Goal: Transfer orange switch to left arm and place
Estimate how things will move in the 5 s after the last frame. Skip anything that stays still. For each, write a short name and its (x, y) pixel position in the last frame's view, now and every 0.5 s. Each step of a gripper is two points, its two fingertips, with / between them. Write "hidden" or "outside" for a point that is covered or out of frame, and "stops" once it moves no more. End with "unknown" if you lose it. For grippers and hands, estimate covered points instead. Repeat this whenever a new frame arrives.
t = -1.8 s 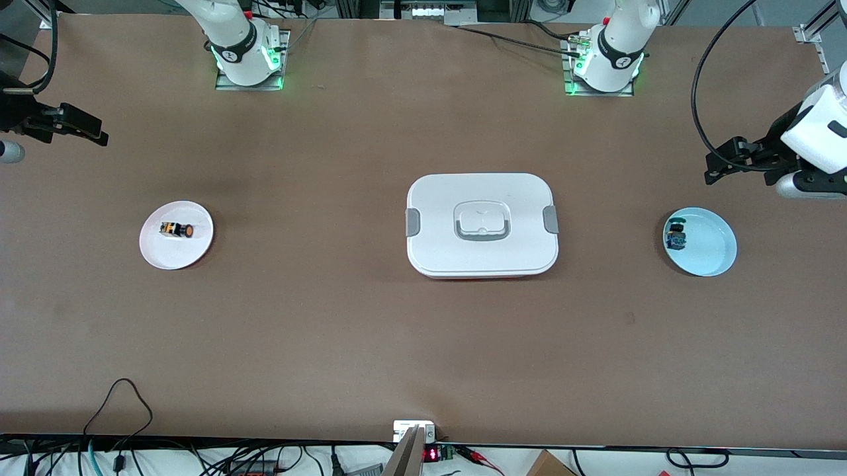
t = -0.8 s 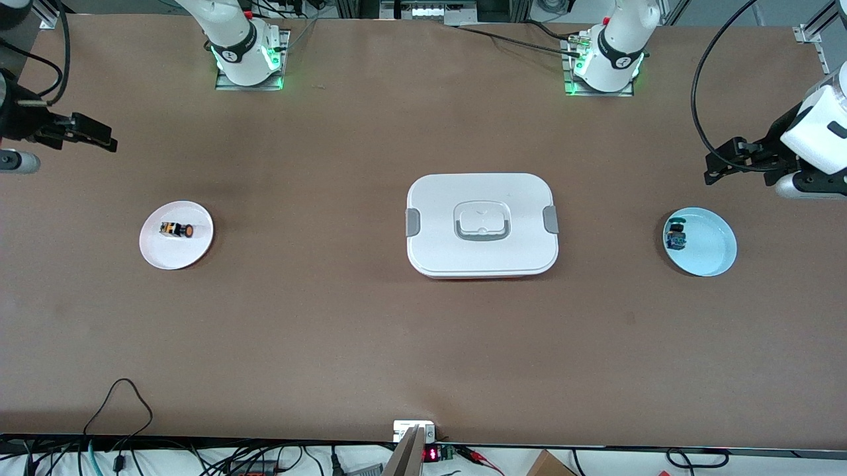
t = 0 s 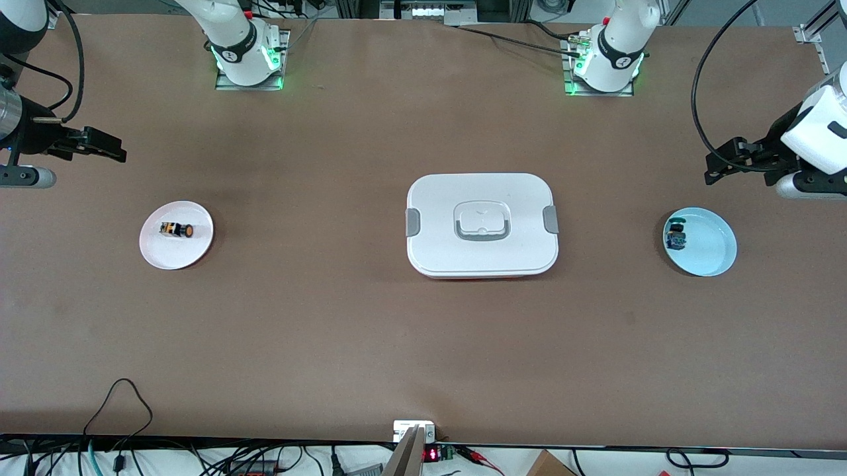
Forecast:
robot's right gripper: (73, 156)/(122, 157) (92, 188)/(140, 189) (106, 215)/(150, 216) (124, 218)/(163, 220) (134, 224)/(171, 227) (148, 229)/(183, 232) (155, 230)/(189, 232) (158, 230)/(192, 232) (155, 229)/(188, 231) (156, 228)/(189, 230) (163, 229)/(188, 230)

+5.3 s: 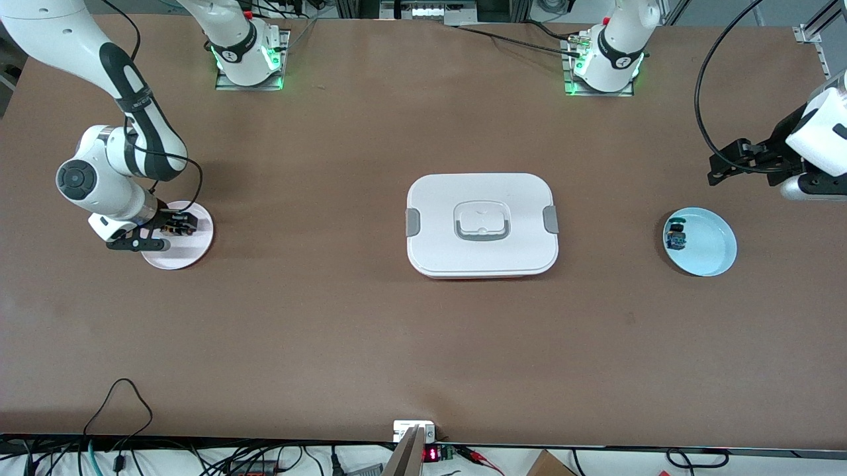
orange and black switch: (176, 230) (173, 219) (170, 208) (190, 183) (231, 151) (339, 121) (414, 109) (435, 107) (444, 108) (448, 111) (452, 113)
robot's left gripper: (711, 181)/(766, 182) (711, 181)/(766, 182) (712, 181)/(766, 182) (711, 183)/(759, 184) (689, 191)/(733, 193) (675, 181)/(715, 184) (637, 148)/(647, 155) (602, 156)/(599, 147) (501, 131)/(511, 124) (484, 129)/(494, 126) (467, 132)/(478, 139)
robot's right gripper: (166, 227)/(191, 228) (162, 219)/(189, 218) (152, 209)/(182, 205) (166, 198)/(198, 185) (218, 164)/(249, 137) (340, 145)/(360, 106) (418, 133)/(425, 88) (447, 127)/(446, 80) (459, 134)/(456, 89) (457, 144)/(458, 99) (465, 138)/(465, 94)

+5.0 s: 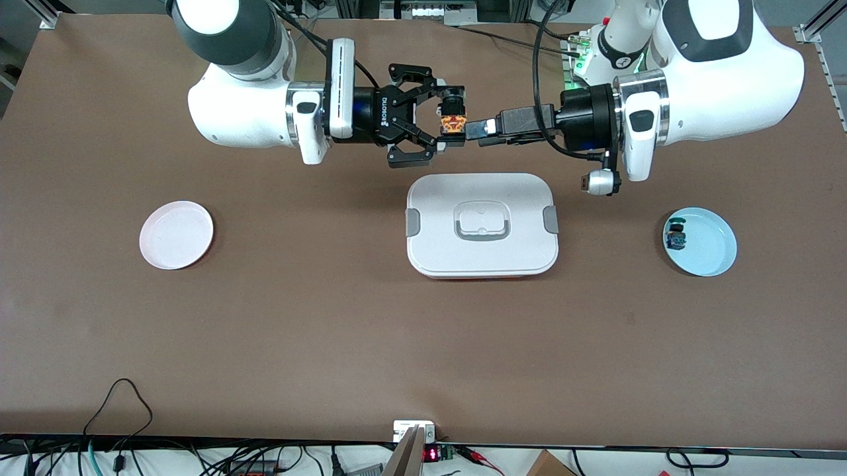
orange and black switch: (453, 114) (455, 114) (460, 110) (471, 107) (497, 112) (575, 138) (669, 183) (722, 226) (717, 245) stops
robot's left gripper: (467, 132)/(478, 139) (455, 130)/(469, 137) (451, 129)/(458, 133) (463, 120)/(469, 124) (496, 131)/(499, 133) (577, 157)/(580, 157) (666, 195)/(676, 195) (722, 238)/(735, 240) (710, 255)/(723, 258) (704, 258)/(722, 262) (749, 283)/(795, 290)
robot's right gripper: (465, 138)/(465, 94) (468, 137)/(467, 93) (469, 136)/(469, 92) (481, 127)/(480, 83) (467, 145)/(467, 87) (463, 149)/(465, 91) (393, 192)/(397, 138) (281, 213)/(281, 160) (253, 202)/(254, 153) (224, 185)/(242, 153) (174, 145)/(210, 137)

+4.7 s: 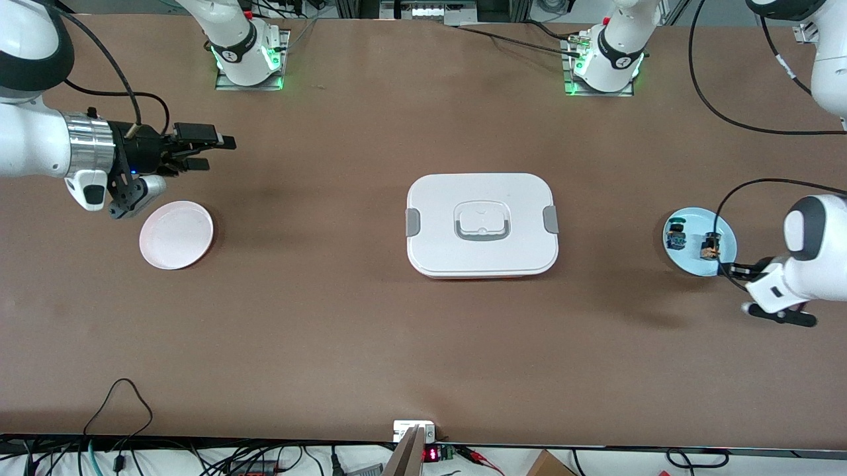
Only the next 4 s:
robot's left gripper: (722, 273)/(754, 278) (769, 270)/(819, 278) (788, 214)/outside (761, 202)/(817, 215) (729, 175)/(784, 184) (730, 172)/(781, 176) (738, 173)/(791, 176) (729, 185)/(781, 188) (726, 203)/(778, 206)
robot's right gripper: (208, 163)/(233, 144) (134, 141)/(182, 136) (70, 158)/(127, 160) (40, 169)/(94, 175) (53, 167)/(107, 171) (47, 160)/(101, 164) (59, 158)/(111, 161) stops

